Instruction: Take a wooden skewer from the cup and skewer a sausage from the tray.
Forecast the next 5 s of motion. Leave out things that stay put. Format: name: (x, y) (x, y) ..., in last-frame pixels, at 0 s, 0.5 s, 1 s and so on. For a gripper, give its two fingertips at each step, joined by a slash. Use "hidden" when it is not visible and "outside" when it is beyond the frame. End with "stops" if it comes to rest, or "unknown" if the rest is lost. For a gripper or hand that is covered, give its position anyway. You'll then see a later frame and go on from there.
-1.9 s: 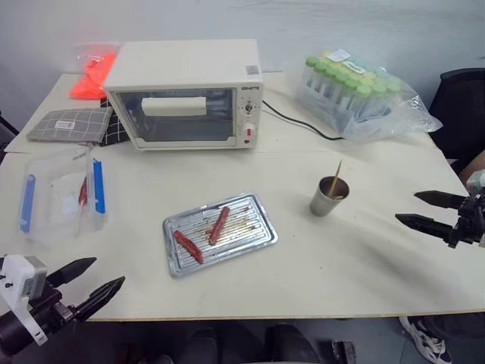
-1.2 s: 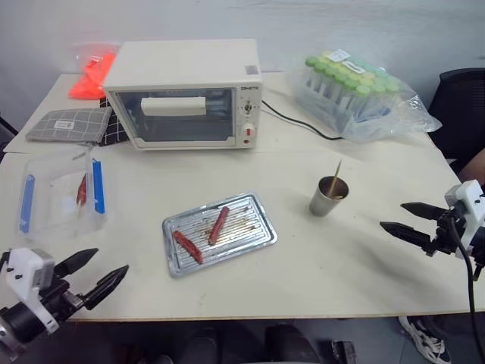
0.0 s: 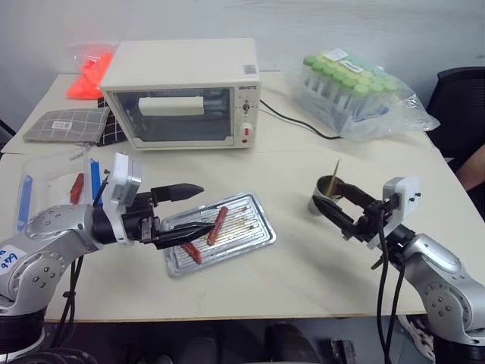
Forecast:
wooden skewer: (331, 186) (339, 176) (347, 166) (366, 138) (310, 130) (281, 122) (282, 119) (283, 117) (283, 117) (242, 127) (160, 162)
metal cup: (328, 196) (323, 196) (318, 197) (314, 197) (315, 196) (315, 195) (315, 195) (315, 195) (315, 195) (313, 195) (309, 194)
wooden skewer: (327, 200) (326, 199) (325, 199) (320, 201) (318, 200) (318, 200) (318, 200) (318, 200) (318, 200) (315, 200) hidden
left gripper: (205, 190)/(215, 224) (209, 183)/(220, 219) (213, 177)/(225, 213) (218, 169)/(229, 204) (244, 135)/(259, 166) (261, 121)/(275, 144) (269, 125)/(276, 133) (271, 119)/(278, 129) (278, 117)/(283, 124) (235, 129)/(238, 134) (149, 163)/(153, 169)
right gripper: (333, 186)/(311, 196) (344, 162)/(330, 170) (356, 139)/(348, 144) (384, 92)/(382, 96) (336, 80)/(333, 84) (312, 69)/(309, 73) (314, 64)/(310, 68) (314, 60)/(311, 64) (314, 60)/(311, 64) (303, 96)/(301, 100) (247, 167)/(243, 182)

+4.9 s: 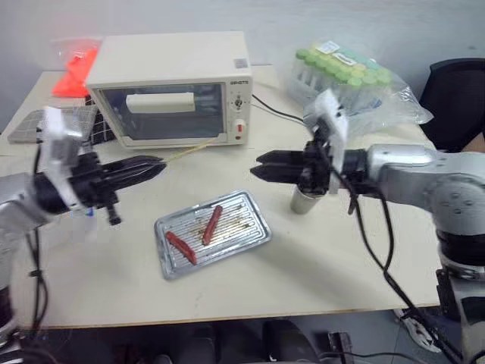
wooden skewer: (174, 158) (104, 177) (112, 181) (117, 174) (121, 169) (131, 169) (159, 182) (184, 188) (189, 190) (194, 191) (198, 188)
red sausage: (212, 224) (215, 224) (208, 227) (204, 229) (207, 233) (216, 229) (252, 201) (272, 186) stops
metal cup: (308, 194) (311, 195) (302, 193) (298, 193) (297, 193) (298, 193) (301, 192) stops
left gripper: (163, 159)/(167, 165) (93, 178)/(97, 184) (102, 182)/(105, 189) (107, 175)/(110, 181) (111, 170)/(114, 176) (121, 170)/(124, 176) (150, 181)/(152, 188) (176, 186)/(178, 193) (181, 187)/(182, 194) (186, 188)/(187, 195) (190, 185)/(191, 192)
right gripper: (256, 158)/(249, 171) (211, 200)/(220, 227) (202, 216)/(215, 238) (197, 221)/(208, 240) (201, 226)/(207, 240) (212, 223)/(215, 235) (247, 196)/(248, 208) (267, 180)/(267, 194) (267, 179)/(267, 192) stops

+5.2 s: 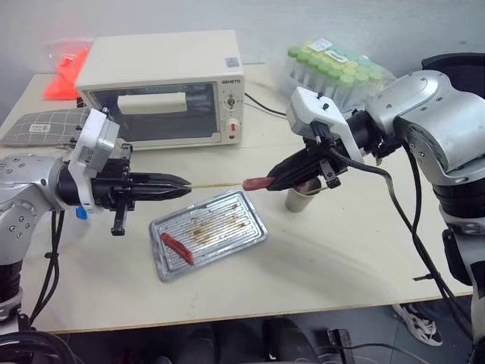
wooden skewer: (199, 186) (203, 185) (184, 180) (183, 175) (193, 167) (203, 161) (209, 165) (197, 170) (204, 170) (212, 168) (221, 165)
red sausage: (272, 183) (275, 172) (291, 171) (287, 169) (281, 161) (271, 170) (271, 171) (279, 165) stops
left gripper: (191, 183)/(192, 190) (196, 182)/(196, 189) (177, 177)/(177, 184) (176, 173)/(177, 179) (186, 165)/(186, 172) (196, 160)/(197, 165) (202, 163)/(202, 169) (190, 168)/(190, 174) (196, 168)/(197, 174) (205, 165)/(205, 171) (214, 162)/(214, 169)
right gripper: (268, 176)/(267, 190) (270, 165)/(268, 178) (286, 163)/(284, 177) (281, 161)/(280, 175) (277, 152)/(275, 167) (266, 162)/(264, 177) (266, 163)/(264, 178) (275, 157)/(273, 172) (276, 156)/(274, 170) (274, 156)/(271, 171) (271, 157)/(269, 171)

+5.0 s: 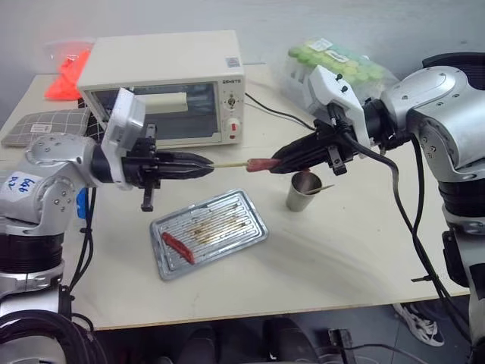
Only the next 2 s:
wooden skewer: (221, 165) (235, 166) (235, 174) (184, 158) (17, 155)
red sausage: (277, 165) (281, 166) (277, 174) (224, 148) (31, 129)
left gripper: (214, 162)/(214, 169) (228, 163)/(228, 170) (228, 171)/(228, 177) (176, 157)/(178, 163) (11, 163)/(17, 165)
right gripper: (271, 157)/(269, 171) (277, 158)/(274, 173) (268, 167)/(269, 183) (268, 134)/(269, 157) (269, 81)/(271, 118)

